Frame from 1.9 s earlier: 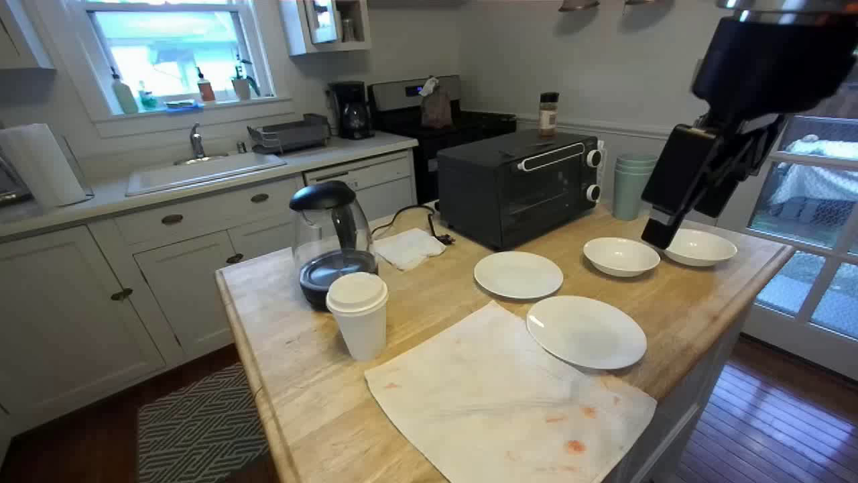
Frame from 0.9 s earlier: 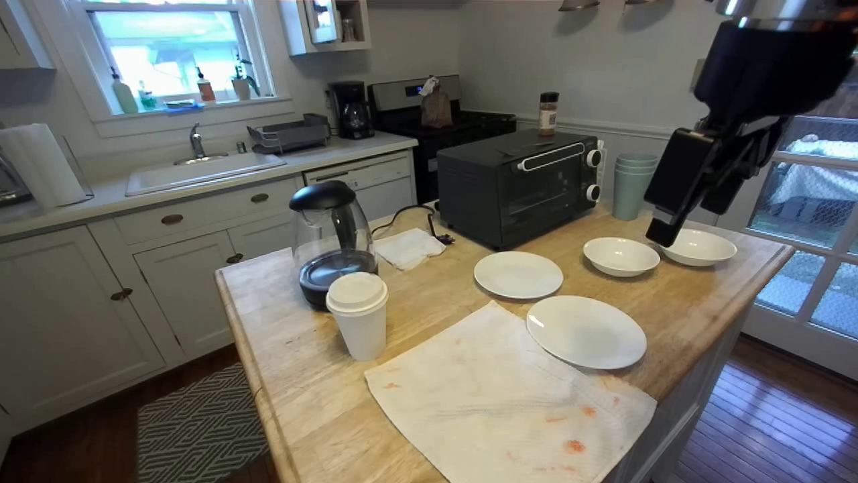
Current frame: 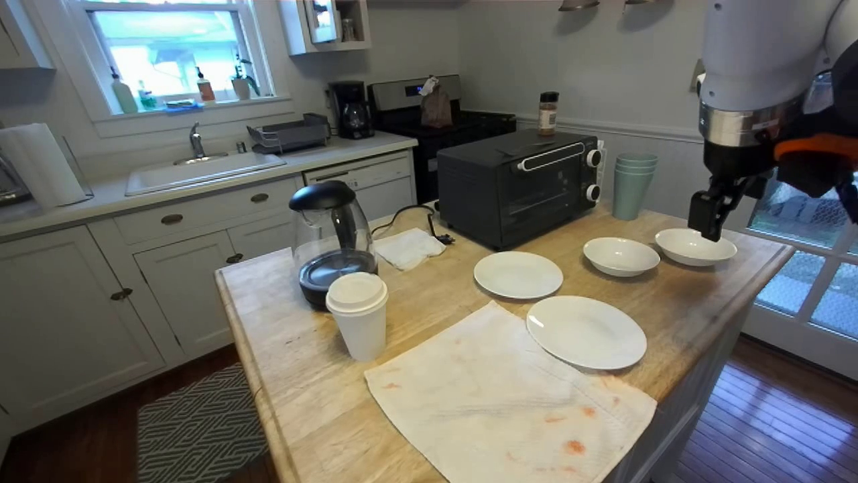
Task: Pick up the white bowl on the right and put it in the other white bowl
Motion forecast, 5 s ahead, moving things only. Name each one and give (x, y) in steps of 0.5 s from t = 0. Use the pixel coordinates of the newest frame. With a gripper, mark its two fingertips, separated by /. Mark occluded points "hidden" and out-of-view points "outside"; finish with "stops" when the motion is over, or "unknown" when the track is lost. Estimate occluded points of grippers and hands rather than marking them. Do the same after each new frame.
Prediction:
gripper: (749, 197)/(709, 235) (743, 197)/(704, 236) (746, 197)/(707, 236) (724, 186)/(695, 227) (708, 201)/(686, 243) (709, 214)/(691, 255) (708, 224)/(695, 265) (706, 234)/(696, 271) (687, 234)/(674, 271) (691, 237)/(676, 273) (692, 240)/(676, 273)

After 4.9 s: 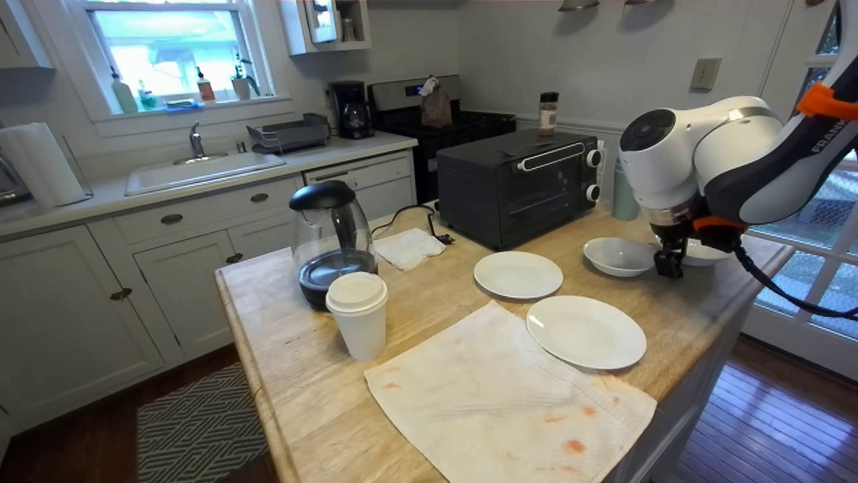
white bowl: (696, 247) (696, 247) (696, 247) (696, 247) (696, 248) (694, 245) (690, 234) (684, 220) (673, 219) (661, 228) (649, 239)
gripper: (693, 239)/(676, 273) (691, 246)/(679, 271) (690, 255)/(685, 267) (691, 258)/(687, 267) (689, 261)/(688, 264) (687, 259)/(686, 262) (683, 252)/(681, 254) (676, 237)/(675, 240) (665, 231)/(664, 234) (647, 240)/(646, 243) (640, 250)/(638, 253)

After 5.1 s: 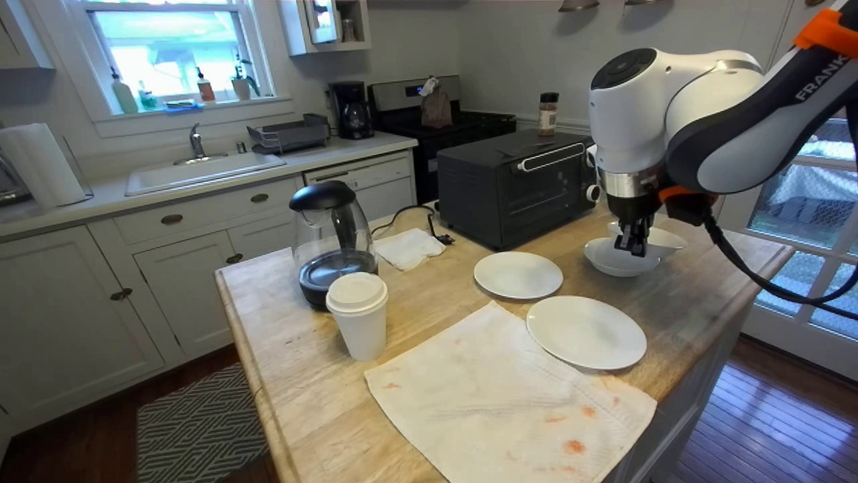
white bowl: (648, 240) (641, 242) (637, 247) (631, 249) (625, 251) (622, 254) (619, 256) (621, 254) stops
gripper: (639, 250)/(638, 253) (632, 251)/(631, 254) (630, 255)/(629, 258) (620, 257)/(619, 260) (617, 260)/(615, 263) (617, 255)/(612, 266) (619, 242)/(608, 268) (619, 242)/(609, 266) (611, 246)/(606, 257) (611, 227)/(597, 254) (634, 209)/(612, 238)

